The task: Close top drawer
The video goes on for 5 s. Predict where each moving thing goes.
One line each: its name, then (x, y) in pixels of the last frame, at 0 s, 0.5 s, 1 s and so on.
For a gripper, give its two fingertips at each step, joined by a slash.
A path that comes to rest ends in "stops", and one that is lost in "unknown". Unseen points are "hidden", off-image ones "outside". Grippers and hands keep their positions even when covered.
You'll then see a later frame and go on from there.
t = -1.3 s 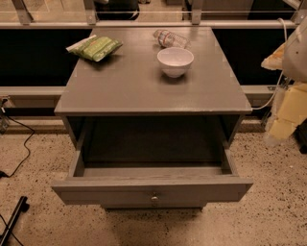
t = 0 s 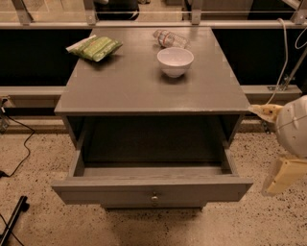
gray wooden drawer with knob: (153, 161) (153, 161) (153, 161) (153, 161) (153, 161) (153, 161) (153, 161) (153, 161) (153, 159) (153, 155) (153, 150)
robot gripper with yellow fingers: (249, 109)/(266, 194) (242, 122)/(260, 204) (234, 144)/(248, 207) (227, 172)/(235, 206) (219, 199)/(221, 205) (209, 202)/(210, 207) (198, 204)/(198, 209) (188, 203)/(188, 208) (182, 194)/(182, 198) (181, 189)/(181, 194) (180, 180)/(180, 184)

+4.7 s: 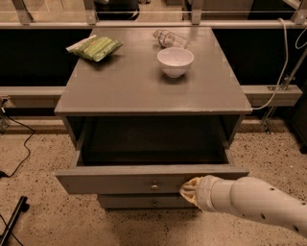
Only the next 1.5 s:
gray wooden drawer with knob: (153, 154) (153, 148) (153, 141) (153, 134)
robot gripper with yellow fingers: (181, 188)/(181, 192) (179, 176)/(179, 180) (178, 164)/(177, 168) (173, 155)/(172, 159)

